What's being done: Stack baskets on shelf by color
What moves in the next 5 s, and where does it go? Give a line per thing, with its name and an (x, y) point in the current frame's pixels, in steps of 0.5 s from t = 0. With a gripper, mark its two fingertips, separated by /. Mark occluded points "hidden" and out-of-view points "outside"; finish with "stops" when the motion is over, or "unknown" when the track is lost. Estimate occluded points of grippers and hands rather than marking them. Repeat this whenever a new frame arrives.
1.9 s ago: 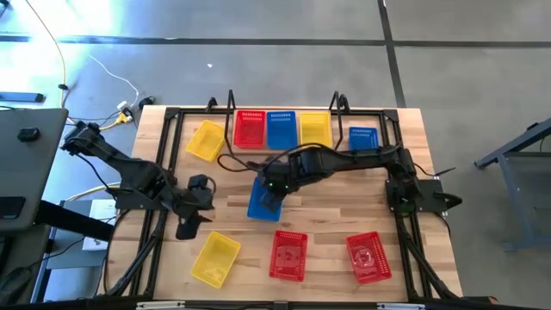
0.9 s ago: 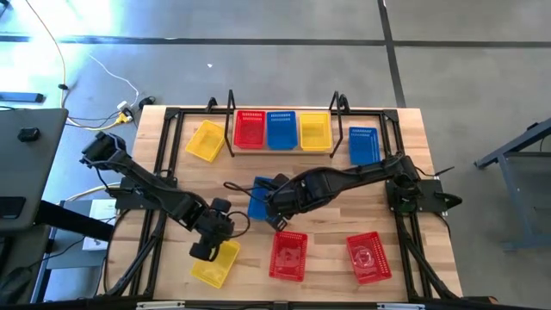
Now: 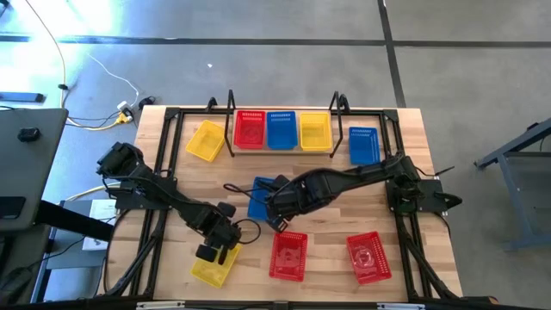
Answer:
yellow plastic basket: (216, 259) (219, 260) (221, 251) (229, 231) (236, 207) (241, 201) (248, 200) (250, 198) (256, 197) (268, 182) (281, 164)
robot's left gripper: (224, 233)/(221, 240) (220, 237)/(220, 238) (216, 228)/(216, 228) (215, 214)/(215, 214) (214, 197)/(214, 197) (223, 195)/(223, 195) (231, 194)/(231, 194) (235, 192)/(235, 192) (234, 191)/(237, 194) (238, 184)/(241, 190) (244, 175)/(246, 182)
robot's right gripper: (282, 209)/(285, 205) (283, 214)/(286, 210) (281, 219)/(282, 215) (275, 229)/(273, 225) (267, 222)/(264, 217) (263, 217)/(258, 209) (270, 213)/(265, 205) (272, 208)/(271, 208) (273, 214)/(273, 214) (279, 216)/(279, 216) (290, 203)/(290, 203)

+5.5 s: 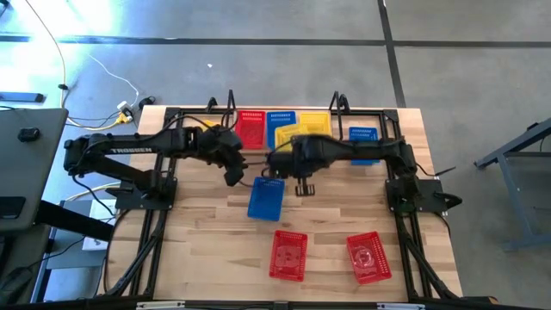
yellow plastic basket: (294, 146) (306, 129) (313, 108) (301, 104) (307, 112) (312, 120) (314, 123) (316, 126) (316, 128) stops
robot's left gripper: (245, 161)/(247, 167) (242, 151)/(246, 157) (241, 145)/(244, 150) stops
robot's right gripper: (298, 167)/(298, 167) (306, 148)/(306, 148) (312, 131)/(312, 131) (298, 125)/(298, 125) (305, 133)/(305, 133) (313, 139)/(313, 139) (316, 142)/(316, 142) (319, 143)/(319, 143) (319, 143)/(319, 140) (319, 142)/(320, 138) (317, 147)/(318, 145)

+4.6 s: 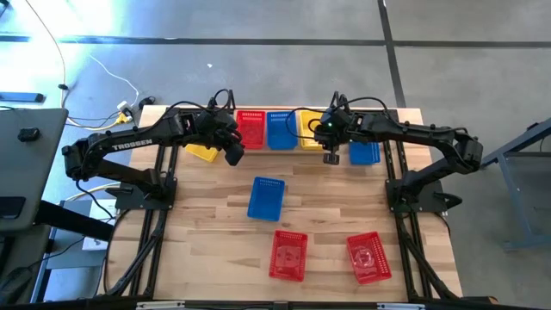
robot's right gripper: (319, 142)/(319, 139) (318, 145)/(318, 143) (323, 149)/(323, 146) (341, 132)/(342, 130) (369, 115)/(371, 113) (369, 118)/(372, 118) (374, 139)/(375, 138) (366, 147)/(367, 146) (356, 159)/(356, 158) (354, 165)/(354, 164) (355, 161)/(356, 160)

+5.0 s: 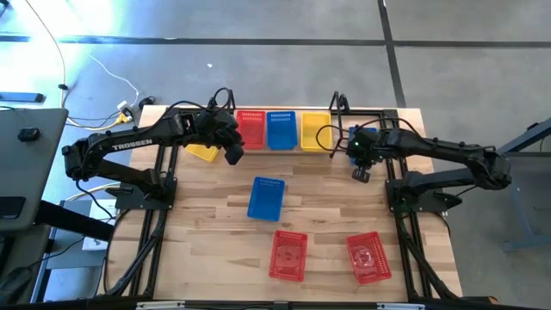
blue plastic basket: (364, 146) (364, 146) (365, 146) (366, 152) (367, 158) (362, 132) (357, 107) (338, 103) (310, 112) (282, 121) (283, 121)
robot's right gripper: (355, 161)/(356, 160) (356, 164)/(358, 159) (358, 167)/(360, 162) (357, 167)/(357, 167) (357, 172)/(357, 172) (352, 157)/(352, 157) (354, 130)/(354, 130) (321, 109)/(321, 109) (291, 123)/(291, 123) (285, 138)/(285, 138) (285, 141)/(285, 141)

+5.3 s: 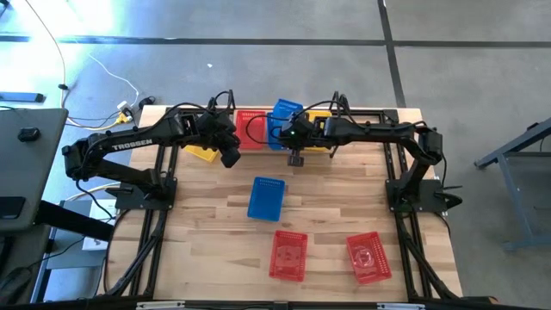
robot's left gripper: (234, 142)/(238, 147) (234, 142)/(238, 147) (234, 142)/(238, 147) (232, 154)/(235, 160) (234, 183)/(235, 190) (231, 201)/(231, 208) (226, 212)/(227, 219) (230, 215)/(232, 221) (246, 220)/(249, 224) (257, 241)/(260, 246) (271, 240)/(273, 246)
robot's right gripper: (286, 140)/(286, 140) (284, 139)/(285, 135) (283, 137)/(284, 133) (289, 151)/(291, 147) (289, 186)/(292, 183) (303, 219)/(306, 216) (321, 238)/(325, 236) (330, 248)/(334, 245) (324, 233)/(328, 230) (319, 225)/(322, 222) (318, 225)/(321, 221)

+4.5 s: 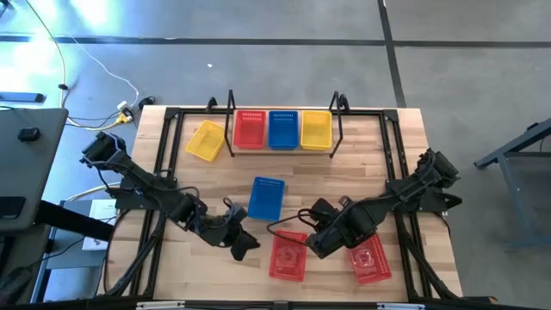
red plastic basket: (288, 256) (288, 256) (288, 256) (288, 256) (288, 256) (288, 256) (286, 258) (280, 263) (278, 267) (273, 246) (266, 209)
robot's left gripper: (257, 241)/(260, 246) (271, 240)/(273, 246) (269, 237)/(270, 246) (262, 231)/(265, 236) (268, 241)/(272, 246) (269, 243)/(273, 247) (271, 247)/(275, 251) (270, 252)/(272, 254) (272, 257)/(272, 257) (272, 245)/(272, 245) (258, 204)/(258, 204)
robot's right gripper: (319, 225)/(322, 222) (318, 225)/(321, 221) (316, 222)/(320, 218) (313, 215)/(316, 212) (312, 215)/(315, 212) (311, 216)/(315, 212) (311, 216)/(314, 212) (311, 216)/(314, 212) (311, 216)/(314, 212) (310, 197)/(314, 194) (311, 184)/(316, 181)

